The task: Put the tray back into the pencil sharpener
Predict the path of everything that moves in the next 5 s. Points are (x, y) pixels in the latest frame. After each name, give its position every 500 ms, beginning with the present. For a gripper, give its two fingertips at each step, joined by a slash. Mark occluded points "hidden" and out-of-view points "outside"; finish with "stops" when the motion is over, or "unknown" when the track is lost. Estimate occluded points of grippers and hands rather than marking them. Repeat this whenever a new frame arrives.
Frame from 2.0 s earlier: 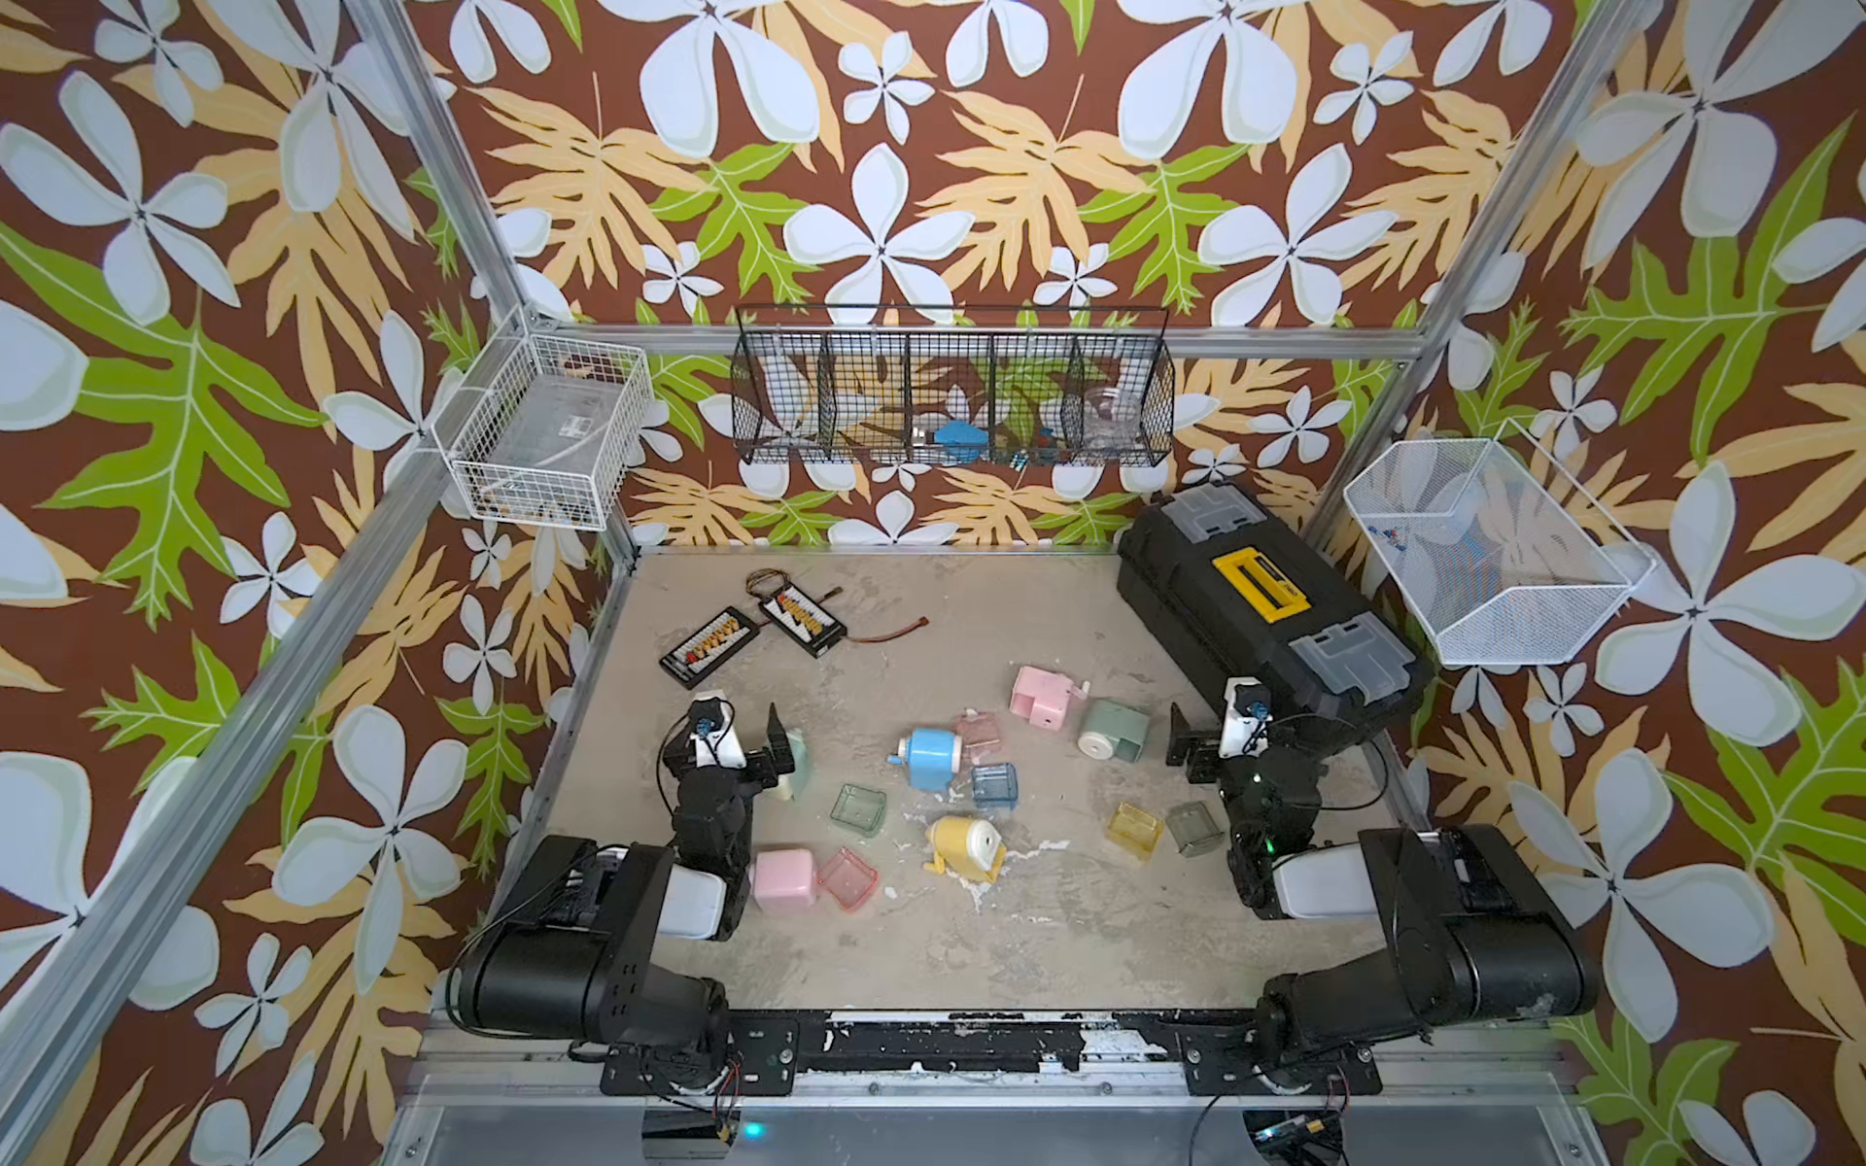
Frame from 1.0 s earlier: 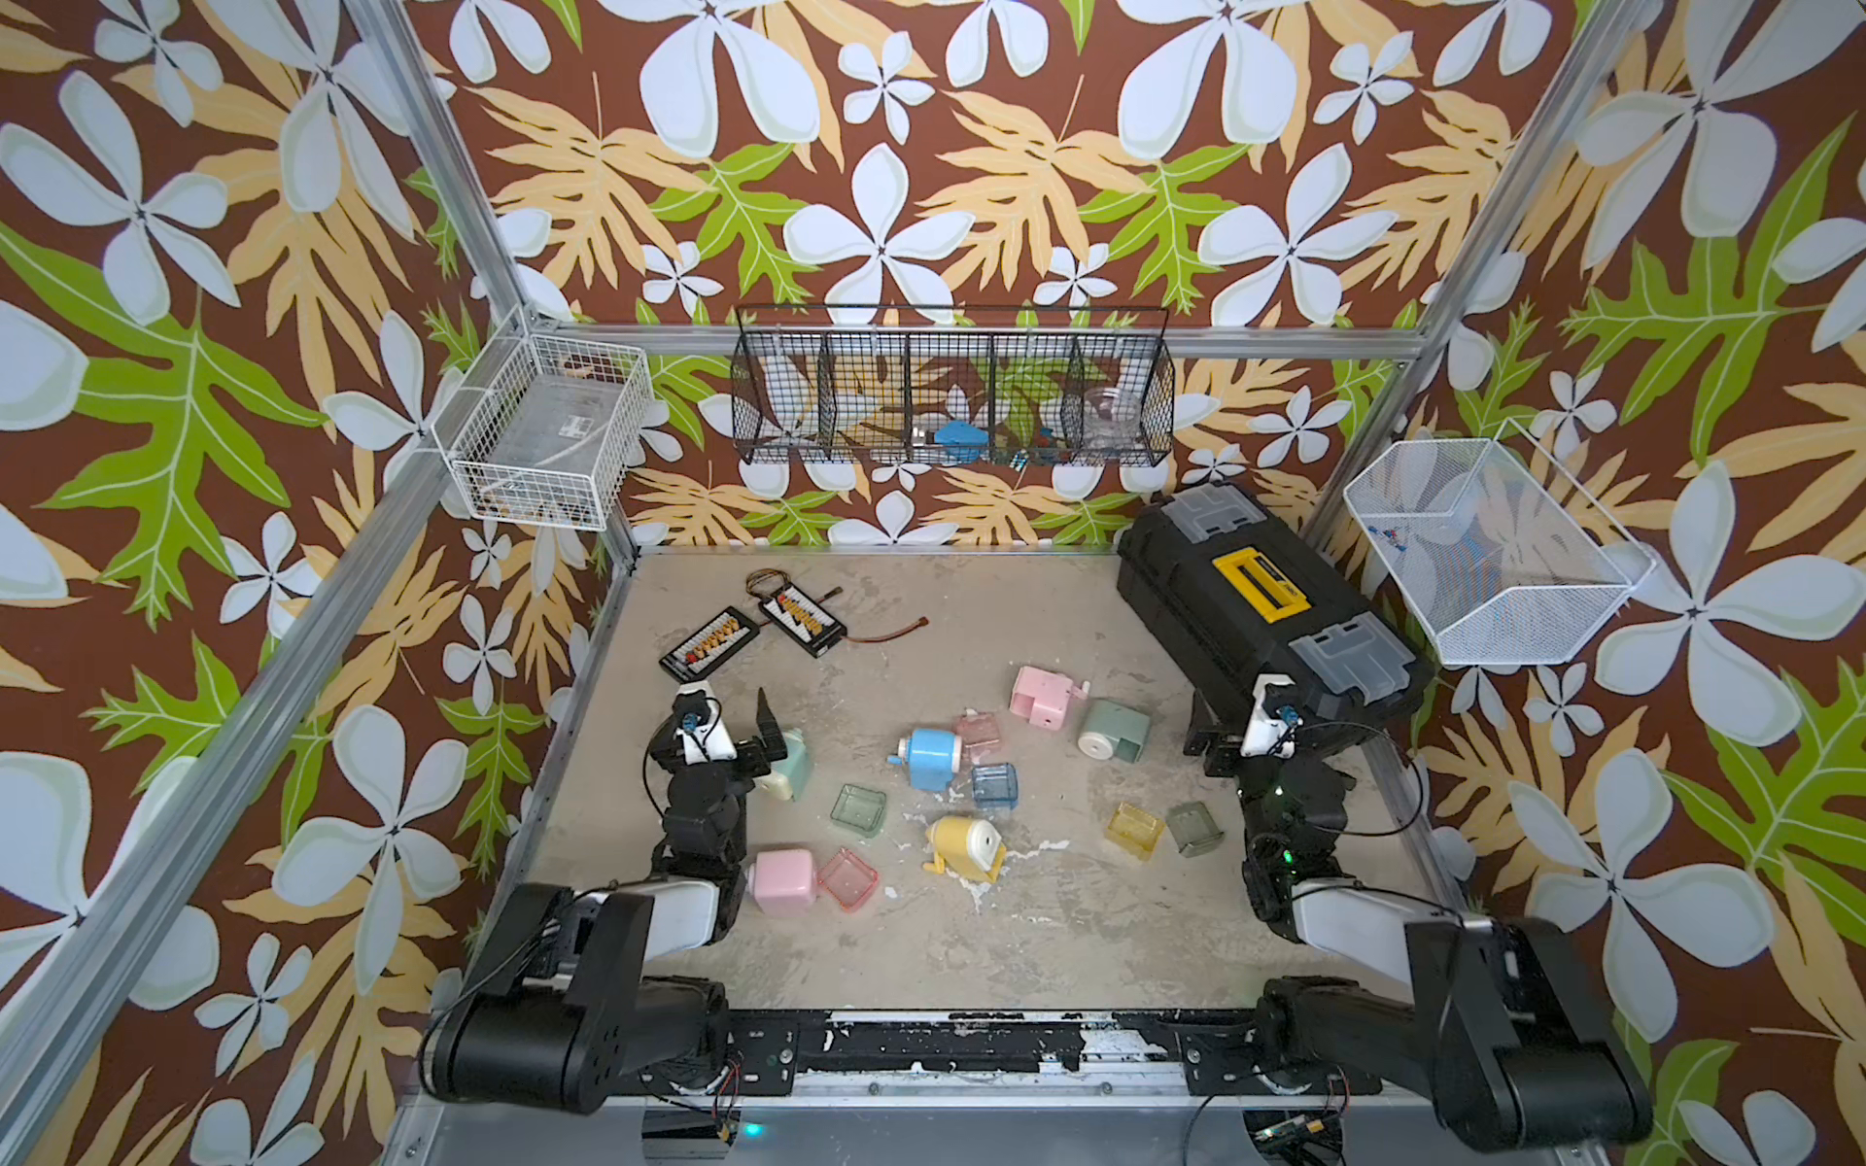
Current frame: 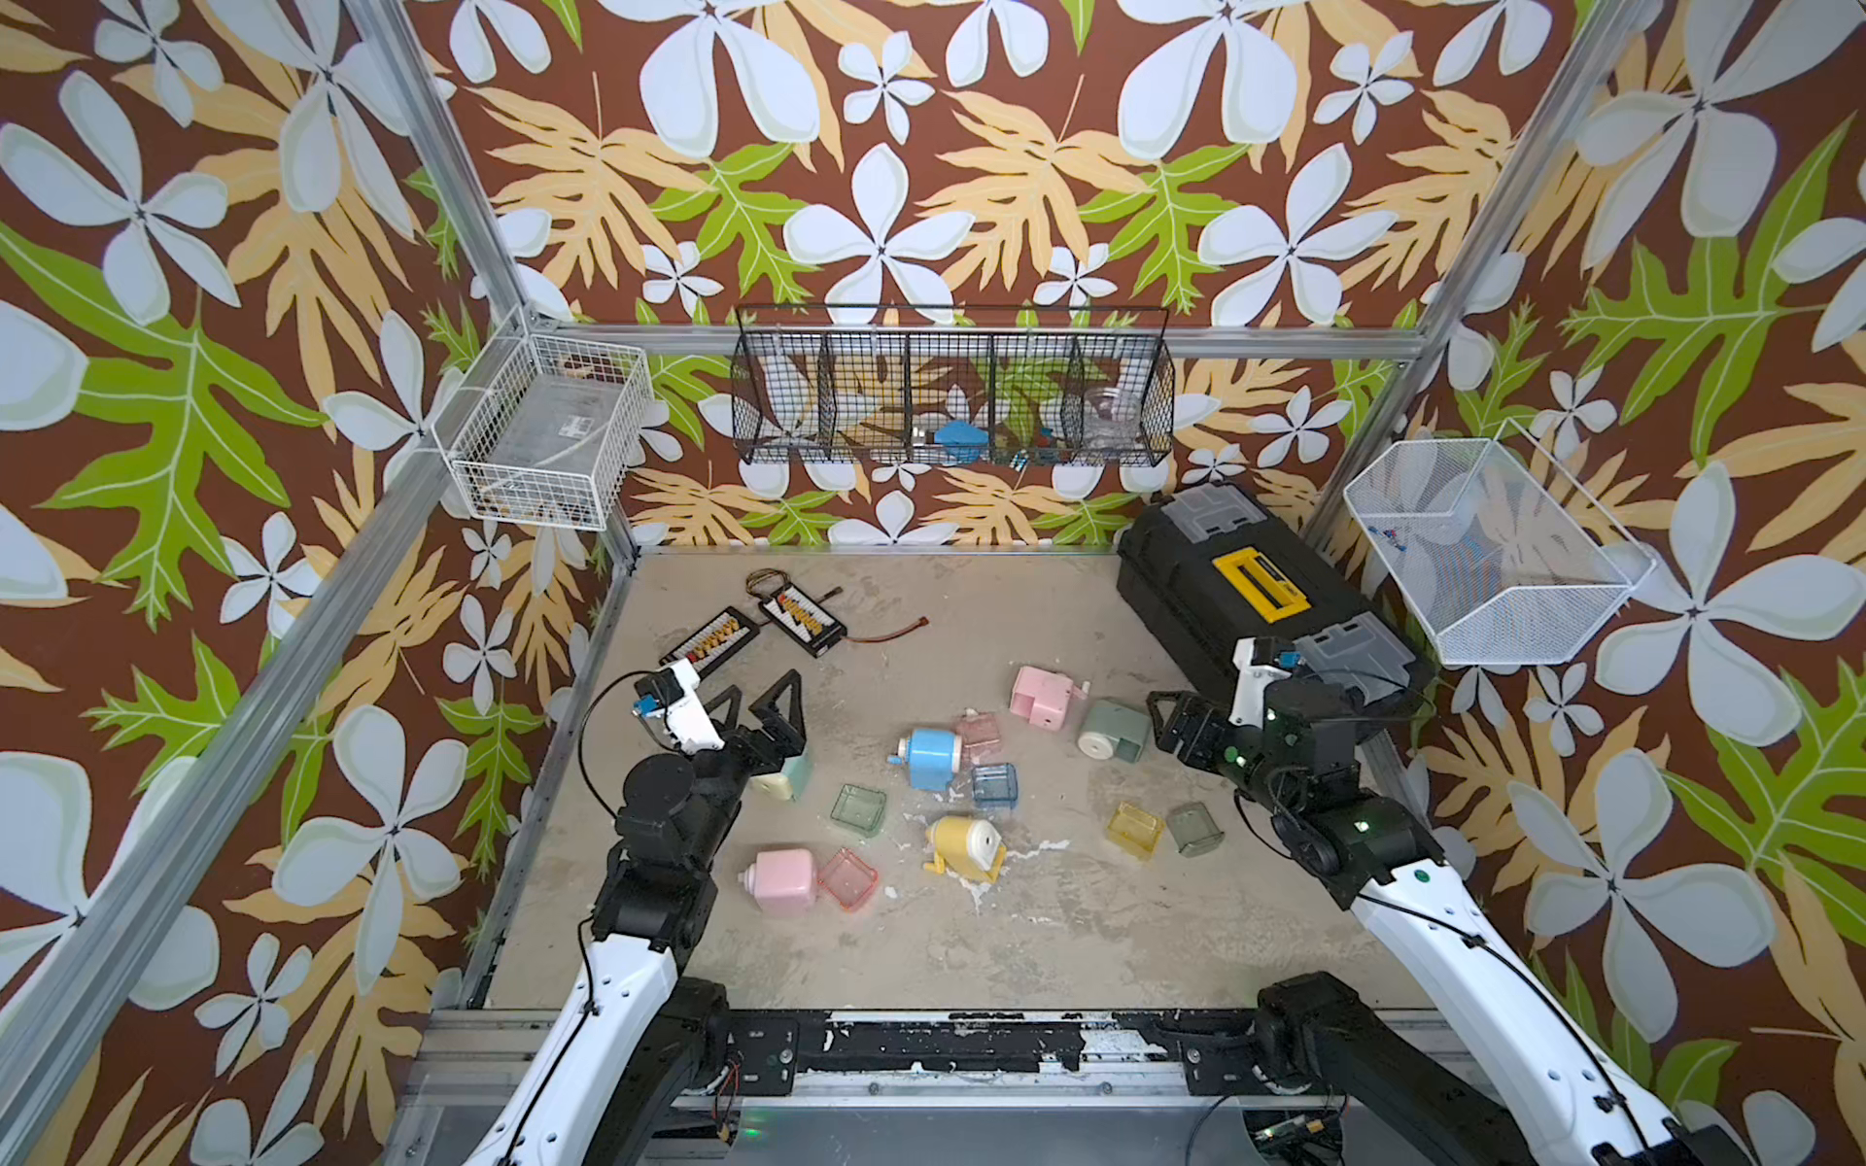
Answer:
yellow transparent tray: (1134, 831) (1134, 831) (1134, 831) (1134, 831) (1134, 831) (1134, 831) (1134, 830) (1137, 826) (1104, 860) (1081, 885) (1079, 889)
robot's left gripper: (738, 688)/(794, 674) (774, 715)/(824, 707) (771, 713)/(829, 712) (773, 702)/(835, 702) (773, 706)/(834, 707) (773, 704)/(834, 706) (773, 704)/(835, 706) (774, 700)/(836, 703) (785, 703)/(845, 712) (814, 709)/(869, 730) (857, 714)/(899, 765)
robot's right gripper: (1151, 697)/(1204, 713) (1067, 706)/(1125, 691) (1030, 770)/(1081, 730) (1142, 785)/(1201, 804) (1150, 827)/(1191, 851) (1143, 832)/(1166, 847) (1149, 845)/(1159, 851) (1151, 845)/(1152, 846) (1113, 868)/(1114, 868) (1099, 892)/(1102, 892) (1083, 846)/(1121, 845)

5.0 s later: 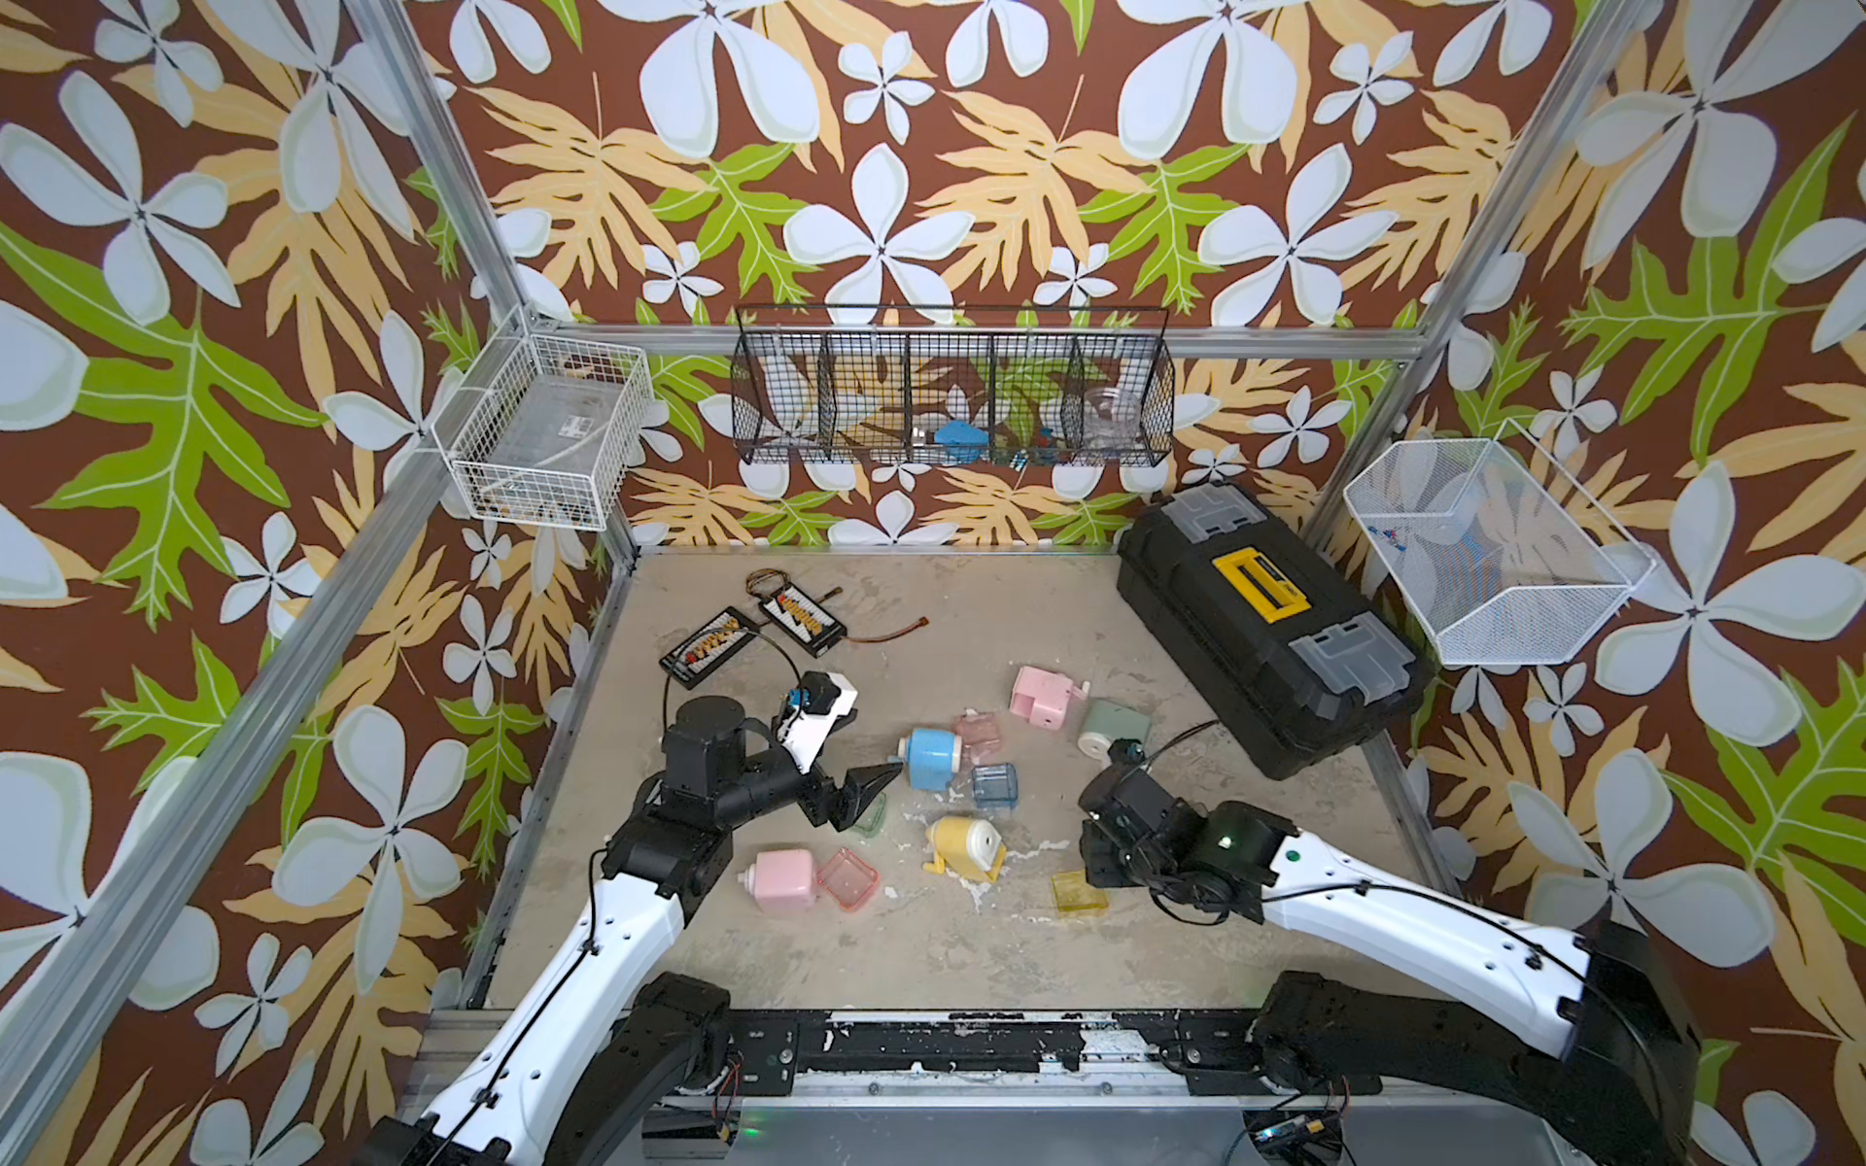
robot's left gripper: (857, 714)/(899, 765) (922, 768)/(929, 840) (957, 797)/(947, 865) (963, 818)/(953, 876) (968, 832)/(960, 872) (965, 817)/(962, 854) (945, 846)/(954, 883) (940, 856)/(953, 893) (932, 862)/(947, 910) (945, 867)/(959, 920) (956, 858)/(967, 891)
robot's right gripper: (1083, 846)/(1121, 845) (1101, 819)/(1141, 820) (1110, 817)/(1150, 817) (1111, 822)/(1150, 822) (1113, 826)/(1152, 827) (1107, 834)/(1148, 838) (1091, 873)/(1132, 872) (1087, 876)/(1122, 874) stops

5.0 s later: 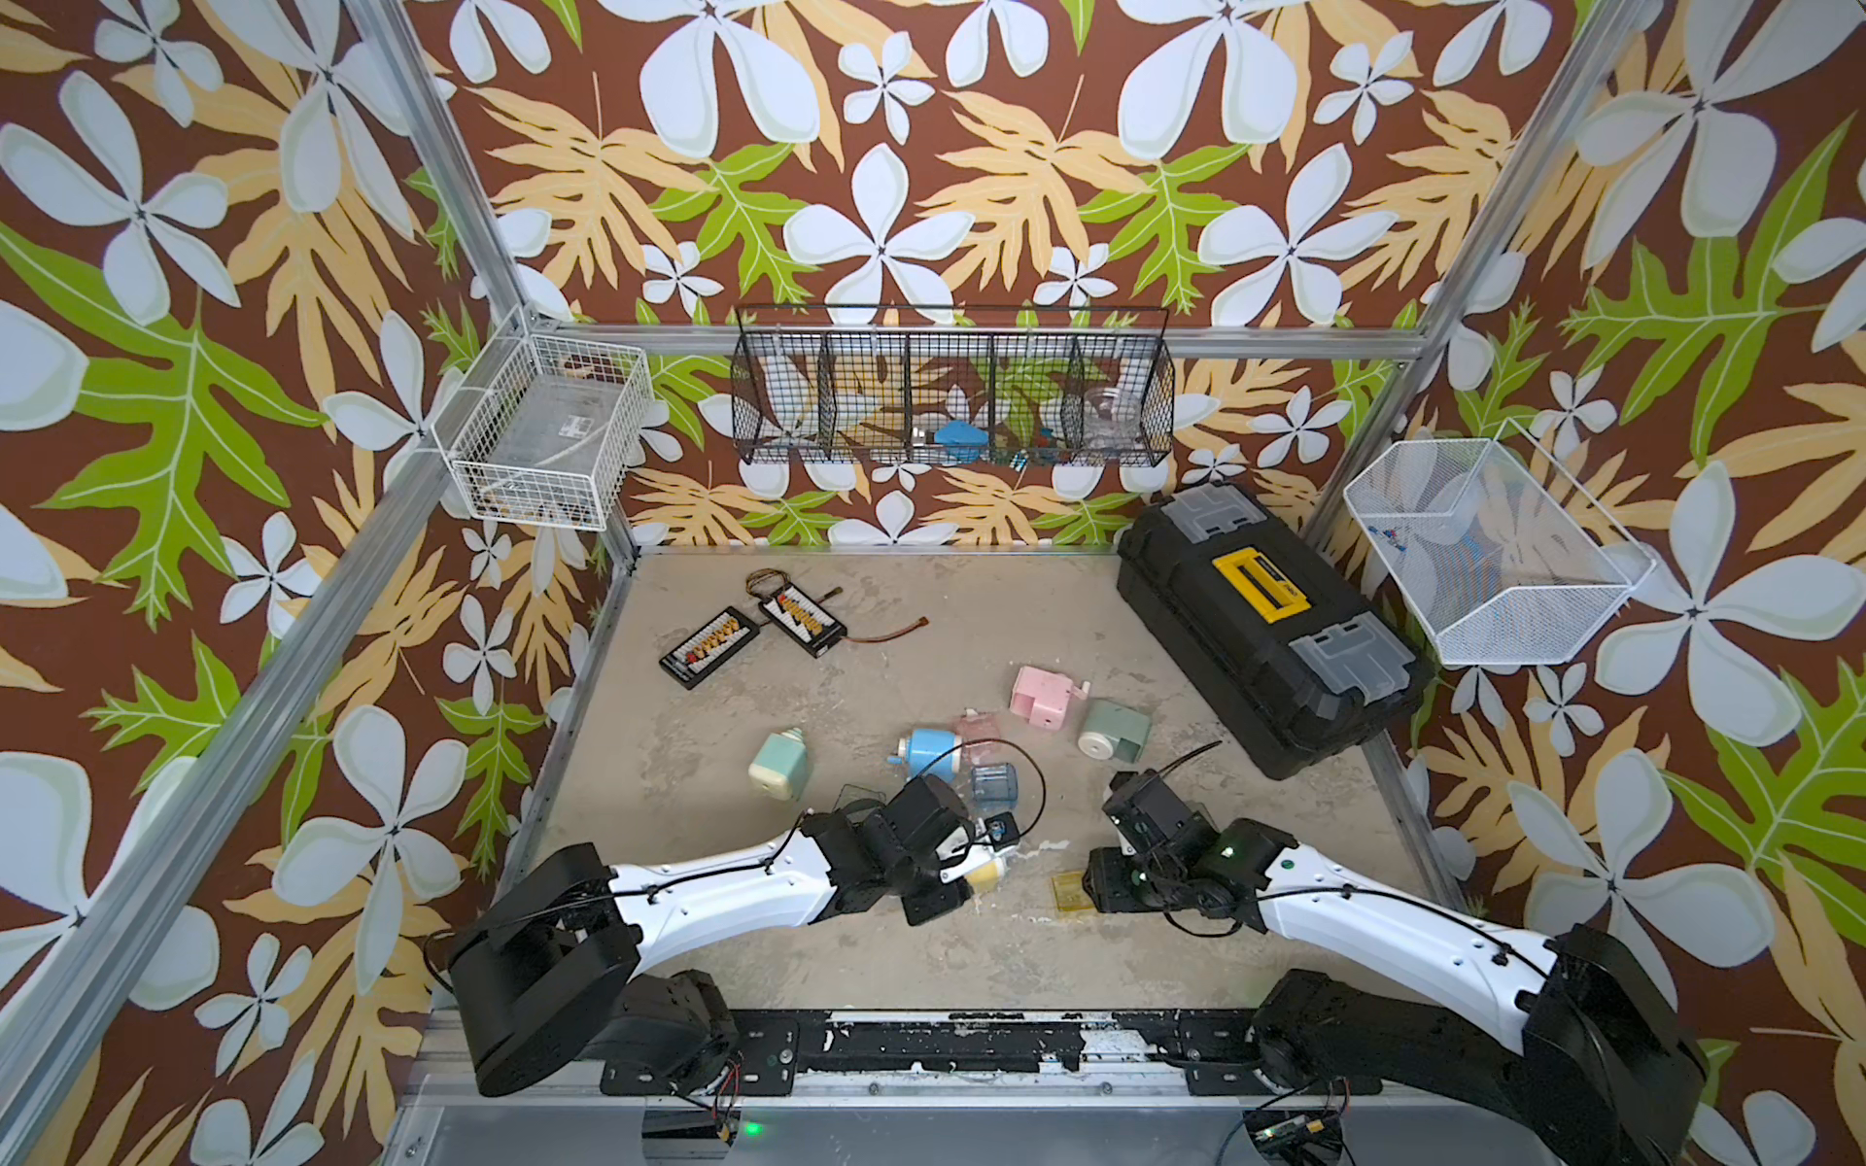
yellow pencil sharpener: (974, 866) (980, 877) (997, 880) (1007, 883) (1009, 883) (1015, 886) stops
robot's left gripper: (956, 858)/(967, 891) (968, 867)/(976, 907) (985, 867)/(991, 906) (995, 868)/(1001, 907) stops
robot's right gripper: (1085, 885)/(1121, 884) (1091, 885)/(1119, 885) (1091, 884)/(1099, 884) (1075, 884)/(1078, 884) (1068, 882)/(1081, 882) (1072, 885)/(1079, 885) (1067, 882)/(1076, 882) (1072, 880)/(1079, 881) (1055, 880)/(1067, 882) (1087, 863)/(1111, 870) (1074, 888)/(1082, 891)

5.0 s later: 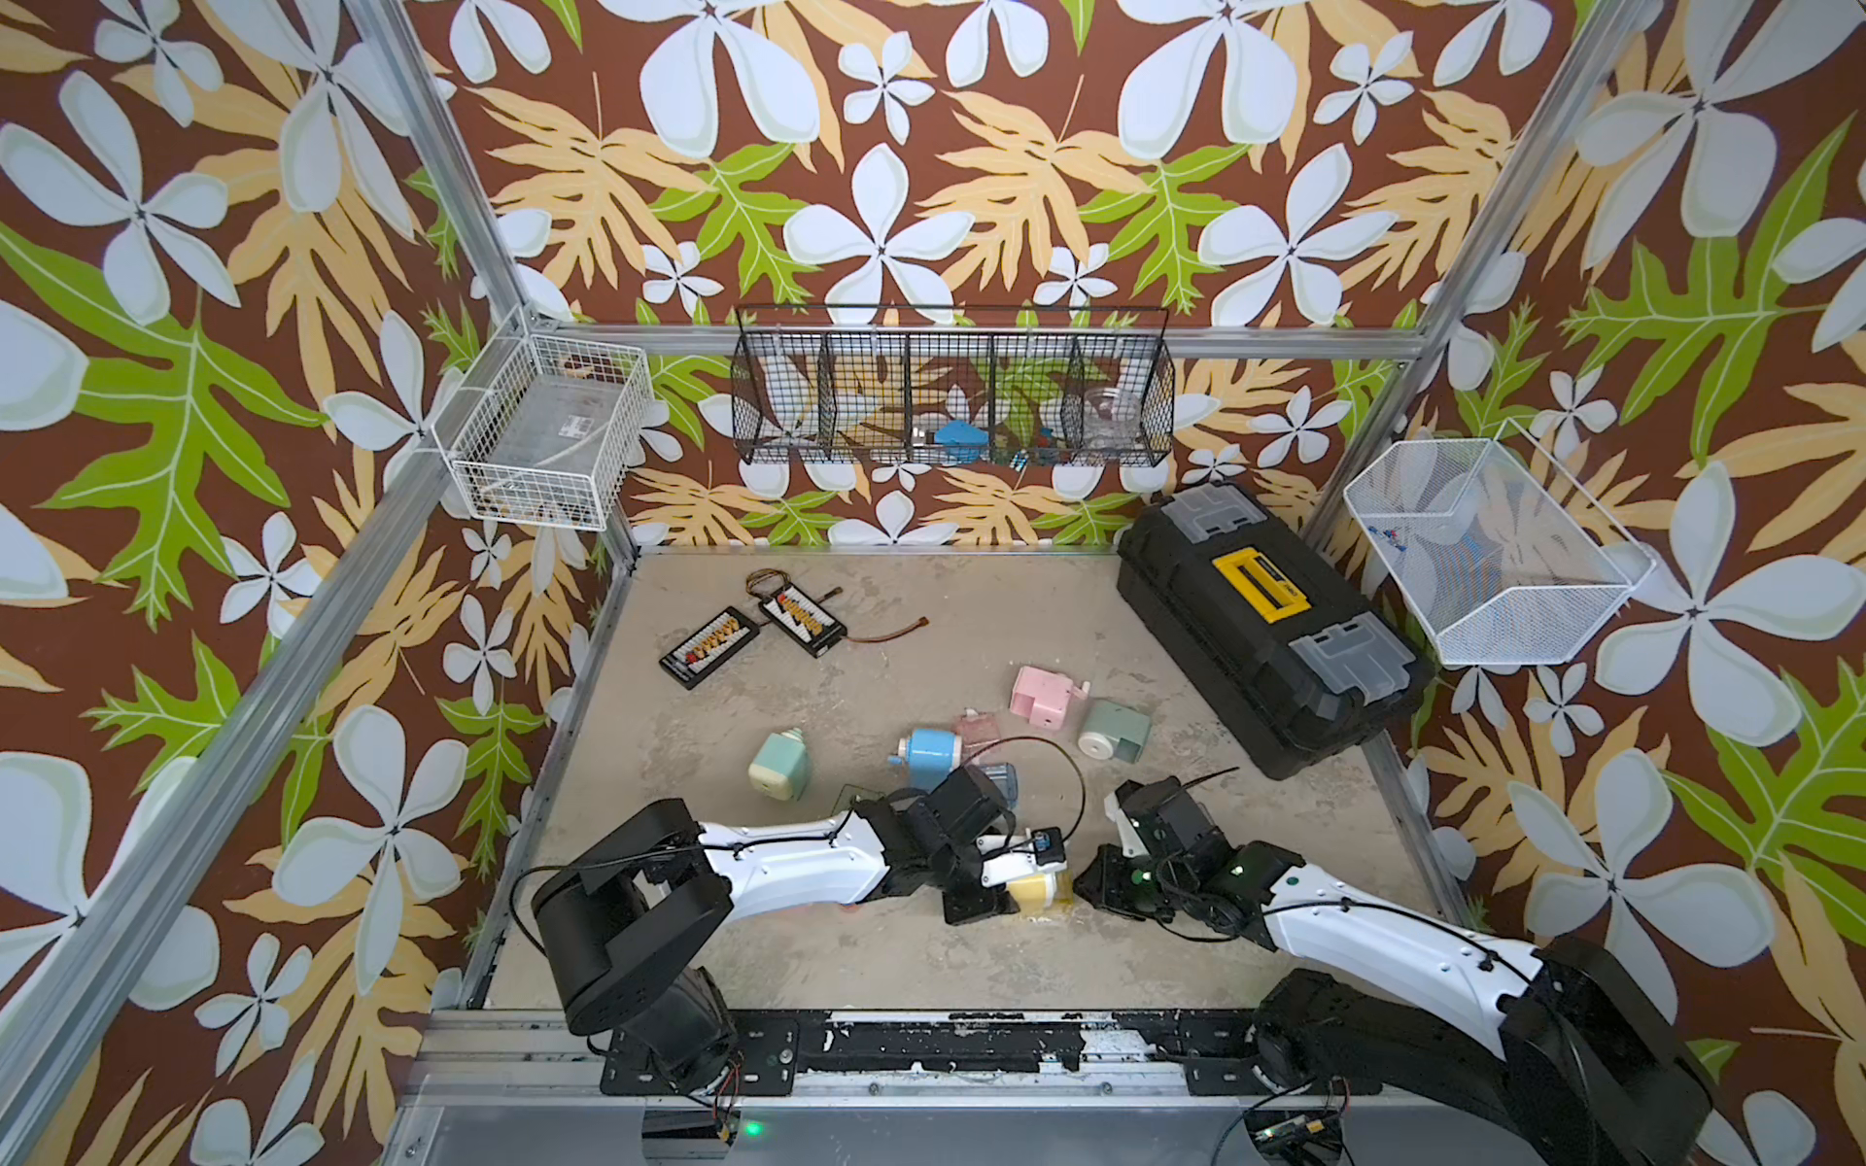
yellow transparent tray: (1047, 889) (1035, 889) (1021, 872) (997, 778) hidden hidden hidden hidden (860, 679) stops
yellow pencil sharpener: (1026, 886) (1026, 886) (1012, 866) (988, 775) hidden hidden hidden hidden (860, 676) stops
robot's left gripper: (1008, 872)/(1014, 910) (1010, 872)/(1016, 910) (996, 854)/(1006, 892) (932, 739)/(964, 760) (844, 684)/(879, 685) (847, 675)/(879, 674) (844, 686)/(876, 685) (838, 683)/(887, 681) (822, 645)/(885, 638) (805, 684)/(864, 687) (794, 704)/(852, 706)
robot's right gripper: (1074, 888)/(1082, 891) (1051, 903)/(1059, 906) (1071, 844)/(1085, 850) (1125, 808)/(1144, 816) (1114, 800)/(1133, 807) (1114, 805)/(1134, 812) (1113, 805)/(1132, 812) (1113, 805)/(1133, 812) (1110, 802)/(1131, 809) (1036, 789)/(1071, 790) (1002, 781)/(1027, 780)

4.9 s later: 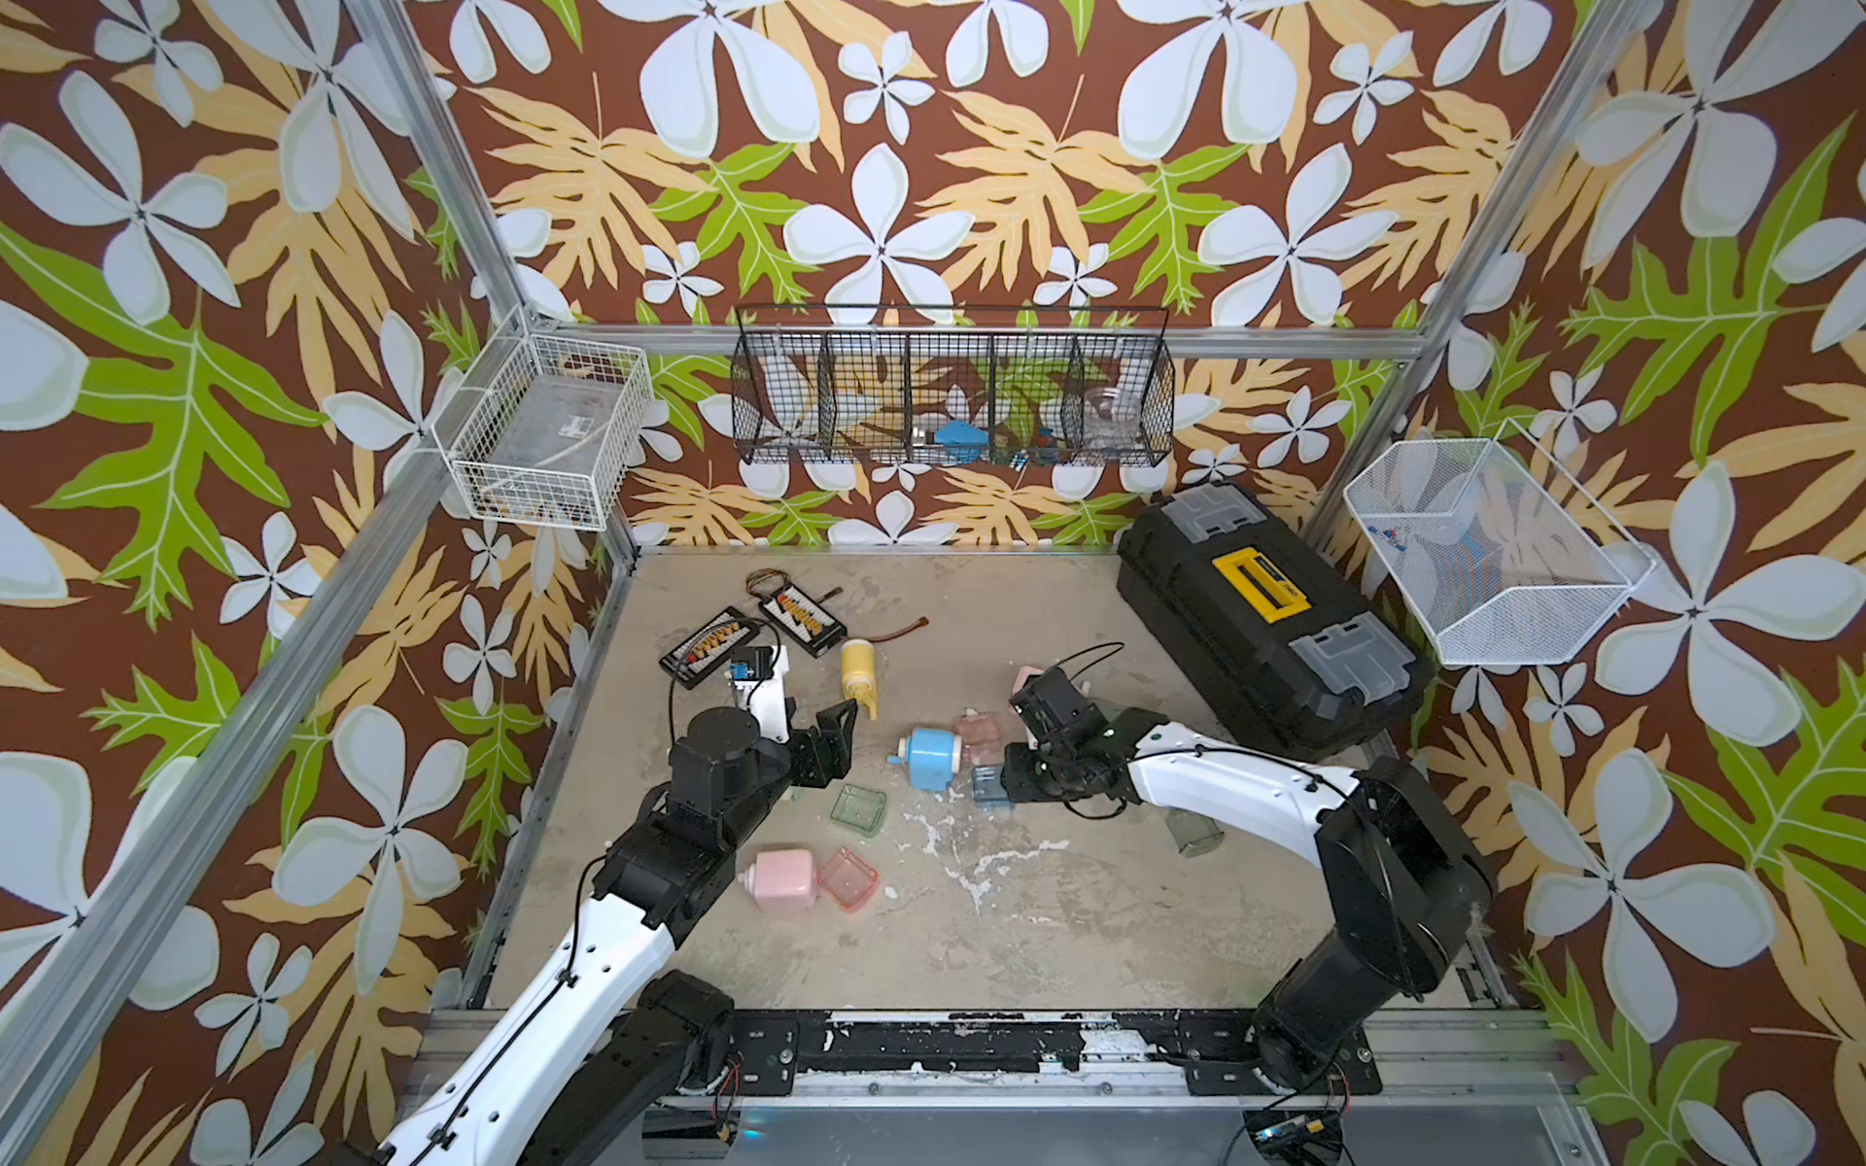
blue transparent tray: (994, 784) (994, 784) (1006, 787) (1054, 850) (1067, 868) stops
blue pencil sharpener: (927, 758) (927, 758) (927, 758) (927, 758) (927, 758) (927, 758) (927, 758) (928, 758) (930, 761) (937, 788) (943, 822)
robot's left gripper: (795, 702)/(852, 704) (794, 707)/(850, 707) (796, 705)/(852, 705) (834, 702)/(885, 718) (880, 703)/(918, 742) (913, 705)/(932, 766) (928, 704)/(935, 767) (932, 730)/(935, 778) (933, 745)/(935, 780) (941, 747)/(946, 790) (936, 804)/(951, 850)
robot's right gripper: (1003, 780)/(1031, 780) (1014, 782)/(1026, 781) (1027, 788)/(1028, 788) (1079, 851)/(1080, 851) (1080, 868)/(1095, 866) (1078, 836)/(1102, 836) (1085, 829)/(1108, 830) (1085, 833)/(1107, 835) stops

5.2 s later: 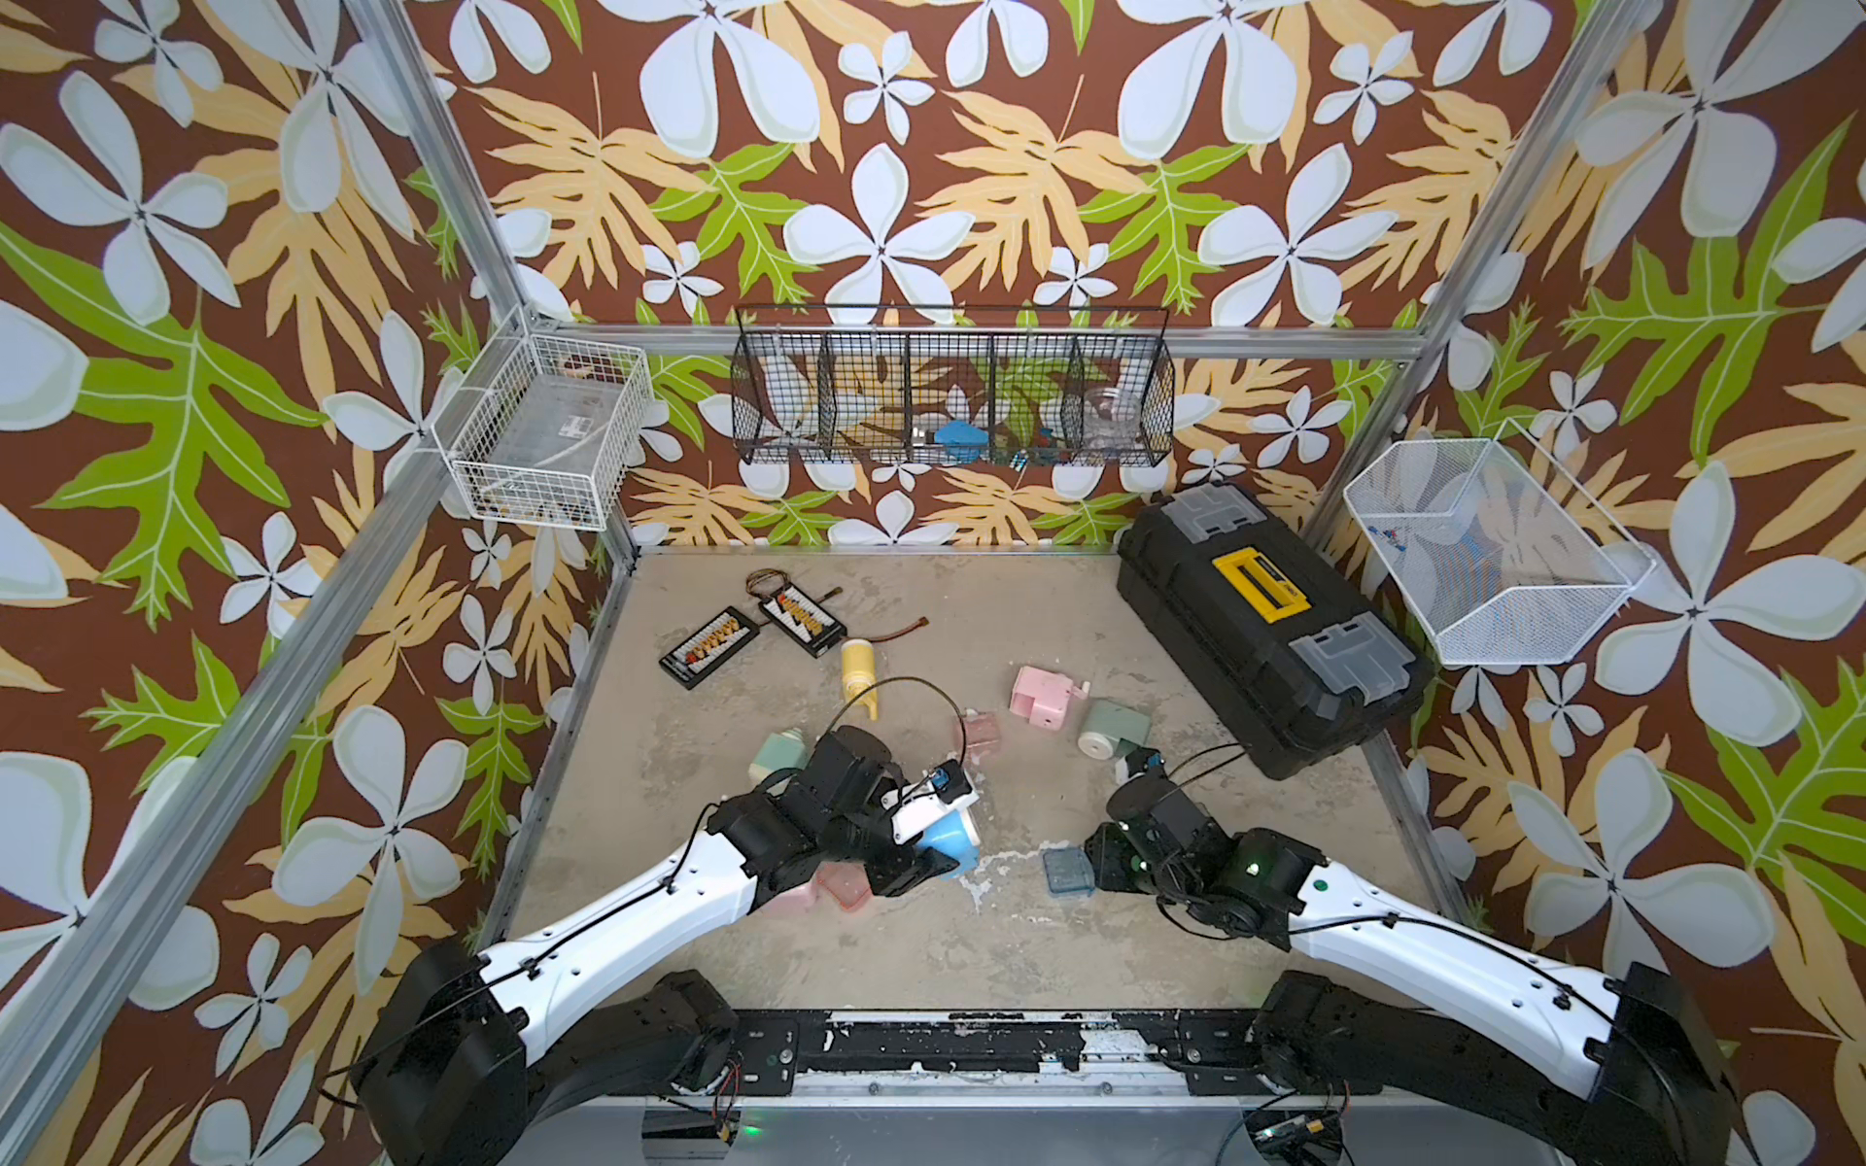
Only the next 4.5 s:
blue pencil sharpener: (945, 837) (964, 858) (984, 879) (993, 878) (1001, 876) stops
robot's left gripper: (937, 818)/(954, 863) (958, 837)/(974, 883) (981, 861)/(990, 909) (987, 861)/(995, 908) (995, 855)/(1006, 901) stops
robot's right gripper: (1087, 847)/(1108, 849) (1079, 855)/(1103, 857) (1080, 876)/(1102, 877) (1074, 874)/(1091, 875) (1059, 873)/(1071, 873) (1053, 875)/(1063, 874) (1079, 874)/(1088, 873) (1055, 880)/(1063, 879) (1053, 874)/(1059, 874) (1043, 865)/(1056, 866)

